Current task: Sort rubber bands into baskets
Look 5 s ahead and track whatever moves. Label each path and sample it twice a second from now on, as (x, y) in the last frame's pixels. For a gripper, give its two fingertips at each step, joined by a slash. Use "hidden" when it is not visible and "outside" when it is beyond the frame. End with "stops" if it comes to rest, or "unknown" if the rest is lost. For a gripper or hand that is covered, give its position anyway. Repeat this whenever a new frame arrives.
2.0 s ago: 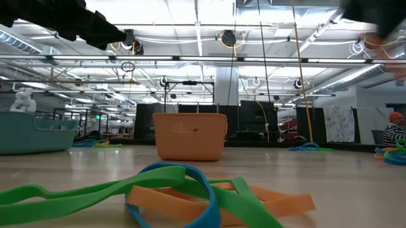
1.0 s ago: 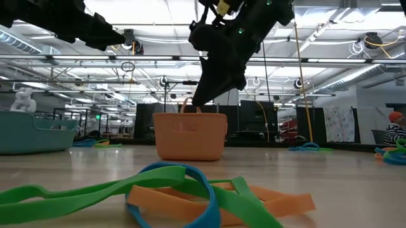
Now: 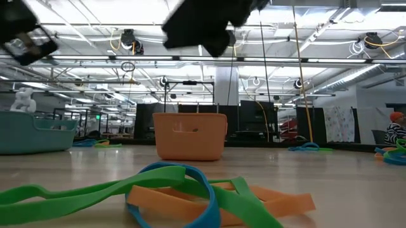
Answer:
robot's right gripper: (166, 30)/(166, 43) outside/(161, 4) outside/(160, 7) outside/(160, 7) outside/(160, 7) outside/(160, 7) outside/(162, 9) stops

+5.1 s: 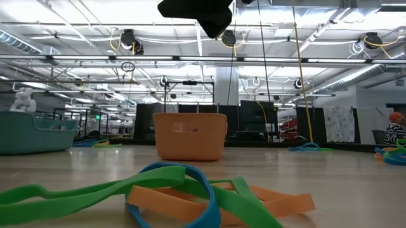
orange rubber band: hidden hidden hidden (1, 13) (41, 13) (83, 9) (98, 7) (129, 46) (179, 102) (187, 124) (186, 129)
robot's left gripper: outside outside outside outside outside outside outside (114, 5)/outside (114, 42)/(104, 44) (117, 5)/outside outside
robot's right gripper: outside/(162, 10) outside/(162, 10) outside/(161, 9) outside outside outside outside (133, 16)/(133, 17) (183, 101)/(183, 101) (193, 115)/(196, 115) (213, 102)/(218, 104)

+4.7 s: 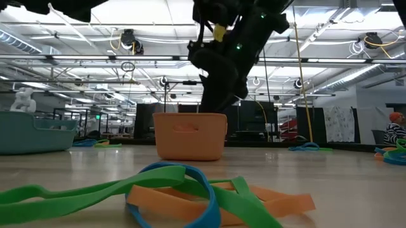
orange rubber band: (220, 204) (220, 204) (220, 204) (220, 204) (217, 205) (215, 198) (221, 159) (226, 121) (222, 103) (206, 115) (189, 128)
green rubber band: (230, 204) (230, 204) (230, 204) (230, 204) (230, 204) (233, 202) (252, 190) (270, 179) (281, 172) stops
green rubber band: (88, 195) (88, 195) (88, 195) (88, 195) (88, 195) (88, 195) (91, 197) (95, 199) stops
blue rubber band: (173, 198) (173, 198) (173, 198) (173, 198) (173, 198) (175, 199) (181, 201) (188, 204) (192, 206) stops
robot's left gripper: outside (109, 13)/(97, 6) (123, 70)/(118, 65) (118, 54)/(104, 44) stops
robot's right gripper: (200, 121)/(205, 122) (213, 75)/(218, 81) (220, 47)/(223, 60) (276, 33)/(252, 67) (313, 180)/(266, 178) (283, 222)/(259, 212) (298, 146)/(298, 146) (263, 95)/(263, 95) (194, 59)/(194, 59) (198, 89)/(198, 89) (198, 89)/(198, 89)

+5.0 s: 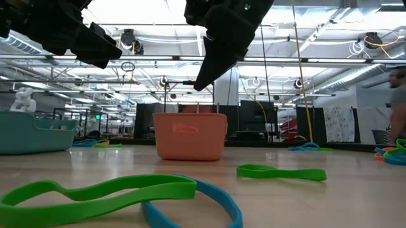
robot's left gripper: (120, 54)/(106, 46) (119, 54)/(106, 45) outside outside outside outside outside stops
robot's right gripper: (198, 89)/(198, 89) (187, 81)/(188, 82) (169, 41)/(168, 47) (180, 22)/(175, 30) (171, 28)/(166, 33) (169, 35)/(165, 39) (176, 43)/(173, 48) (181, 47)/(177, 52) stops

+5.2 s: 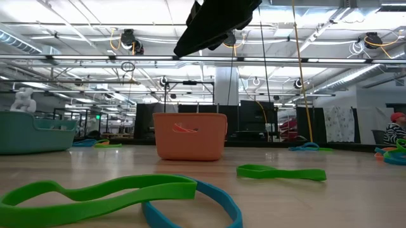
orange rubber band: hidden hidden hidden (11, 22) (47, 11) (62, 13) (79, 28) (134, 76) (187, 120) (187, 127) hidden
robot's left gripper: outside outside outside outside outside outside (53, 0)/outside (74, 51)/(54, 38) (75, 70)/(62, 65) (92, 90)/(95, 93) (101, 104)/(104, 109)
robot's right gripper: (182, 48)/(179, 54) (181, 48)/(178, 53) (124, 12)/(124, 19) outside outside outside (92, 24)/(92, 24) (164, 95)/(164, 95) (194, 118)/(194, 118) (198, 122)/(198, 122) (203, 104)/(200, 104)

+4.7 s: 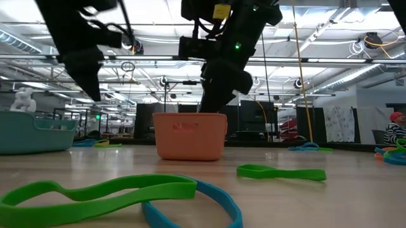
orange rubber band: (103, 144) (103, 144) (103, 144) (103, 144) (107, 136) (115, 122) (121, 111) hidden hidden hidden hidden
robot's left gripper: (96, 98)/(99, 102) (107, 107)/(111, 111) (112, 118)/(118, 120) (98, 140)/(105, 144) (100, 146)/(102, 147) (108, 129)/(108, 129) (139, 102)/(139, 102) (178, 86)/(178, 85) (194, 105)/(194, 105) (194, 108)/(193, 104) (163, 102)/(164, 100)
robot's right gripper: (199, 123)/(199, 121) (212, 87)/(208, 88) (243, 97)/(239, 99) (253, 109)/(249, 111) (254, 110)/(250, 112) (254, 110)/(250, 112) (247, 104)/(243, 106) (236, 93)/(233, 96) stops

